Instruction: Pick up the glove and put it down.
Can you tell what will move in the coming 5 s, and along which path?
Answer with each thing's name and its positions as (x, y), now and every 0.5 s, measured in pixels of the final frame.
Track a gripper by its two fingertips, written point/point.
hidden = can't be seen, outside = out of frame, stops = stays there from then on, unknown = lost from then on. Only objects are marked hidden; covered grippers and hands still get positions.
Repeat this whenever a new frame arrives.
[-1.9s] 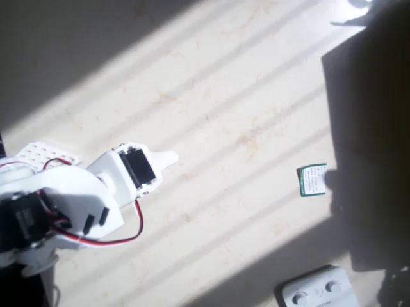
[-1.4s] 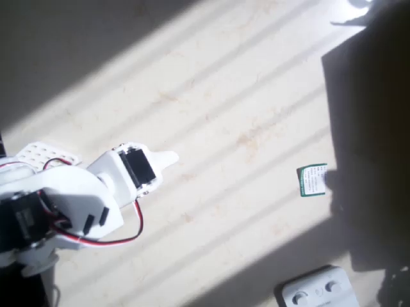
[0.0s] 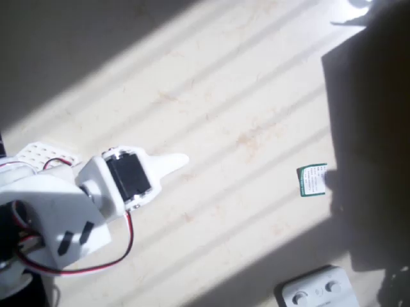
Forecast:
off-white fabric glove: hidden hidden hidden hidden hidden hidden hidden hidden hidden (400, 131) (364, 178)
gripper: (182, 161)/(182, 160) (206, 151)/(206, 151) outside outside outside outside outside outside outside outside (369, 240)/(373, 240)

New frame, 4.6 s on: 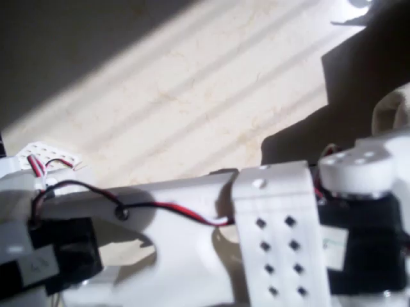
off-white fabric glove: (400, 131) (355, 189) (337, 212) (337, 211) (340, 210) hidden (341, 210) stops
gripper: outside (351, 241)/(354, 242) (323, 225)/(326, 225) (320, 223)/(322, 223) (321, 226)/(350, 224) (359, 196)/(403, 187) (353, 93)/(395, 75) (330, 96)/(343, 90) (341, 92)/(341, 92) (347, 91)/(347, 91) (319, 107)/(320, 107)

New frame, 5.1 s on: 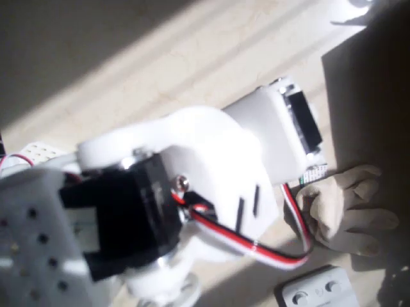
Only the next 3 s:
gripper: (296, 115)/(297, 115) (204, 145)/(205, 145) (189, 149)/(189, 148) (182, 149)/(182, 149) stops

